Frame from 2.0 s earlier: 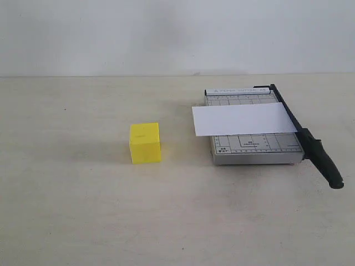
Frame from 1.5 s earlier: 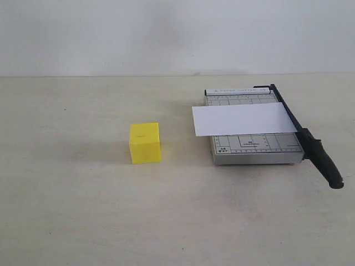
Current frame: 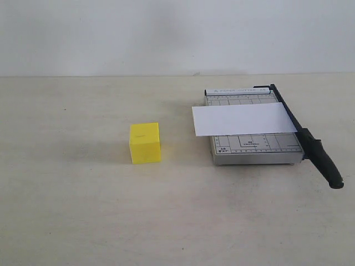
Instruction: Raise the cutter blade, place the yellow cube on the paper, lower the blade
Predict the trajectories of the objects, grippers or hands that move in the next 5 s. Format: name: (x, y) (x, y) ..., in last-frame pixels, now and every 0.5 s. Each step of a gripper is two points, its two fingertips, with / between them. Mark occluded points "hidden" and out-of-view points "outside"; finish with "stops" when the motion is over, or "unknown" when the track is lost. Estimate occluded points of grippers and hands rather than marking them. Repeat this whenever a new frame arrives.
black cutter blade arm: (308, 141) (308, 141) (308, 141) (308, 141) (308, 141) (308, 141) (308, 141) (308, 141) (308, 141) (309, 138) (312, 121)
right gripper: outside outside outside outside outside (309, 125)/(348, 121) (308, 142)/(351, 139) (307, 163)/(354, 161) (305, 177)/(354, 173) (314, 174)/(341, 172) (323, 147)/(339, 146)

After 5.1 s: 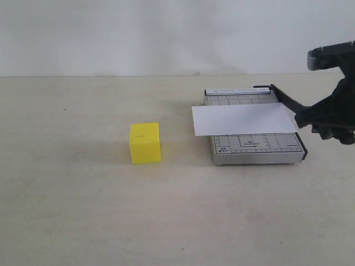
left gripper: outside outside outside outside outside outside outside outside (38, 60)/(41, 52) (138, 67)/(140, 59) (206, 86)/(208, 80)
right gripper: (325, 139)/(341, 137) (318, 122)/(336, 120) outside outside outside outside outside outside outside outside outside

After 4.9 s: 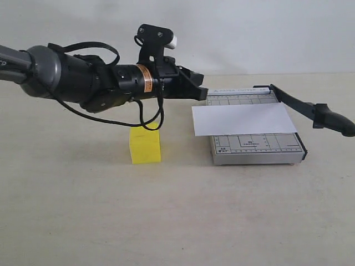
white paper strip: (243, 119) (243, 119) (243, 119) (243, 119) (243, 119) (243, 119) (243, 119) (243, 119) (243, 119) (253, 120) (259, 119)
left gripper: (201, 83)/(203, 77) (225, 96)/(227, 91) (222, 98)/(224, 93) (224, 111)/(225, 106) (227, 116)/(229, 111) (241, 115)/(242, 110) (215, 100)/(214, 95) (222, 107)/(222, 102) (225, 116)/(226, 111) (236, 117)/(237, 112) (241, 117)/(243, 112)

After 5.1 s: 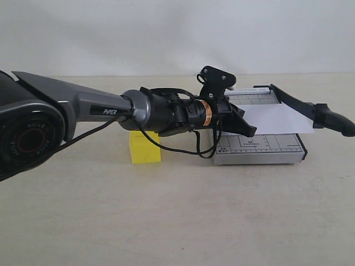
left gripper: (242, 116)/(244, 111) (235, 92)/(236, 87) (233, 93)/(234, 88) (233, 105)/(233, 99) (239, 113)/(240, 109) (236, 88)/(237, 83) (187, 59)/(188, 51) (124, 67)/(128, 58) outside outside outside

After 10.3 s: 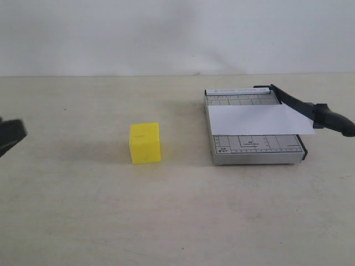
yellow cube: (145, 143) (145, 143) (145, 143) (145, 143) (145, 143) (145, 143) (145, 143) (145, 143) (145, 143) (141, 145) (138, 147)
left gripper: (25, 134)/(22, 124) (113, 92)/(116, 83) (116, 91)/(143, 86) (110, 101)/(151, 97) (113, 111)/(157, 105) (115, 122)/(163, 114) (118, 130)/(166, 121) (119, 136)/(167, 127) (121, 143)/(168, 132) (121, 145)/(161, 139) (121, 146)/(156, 144)

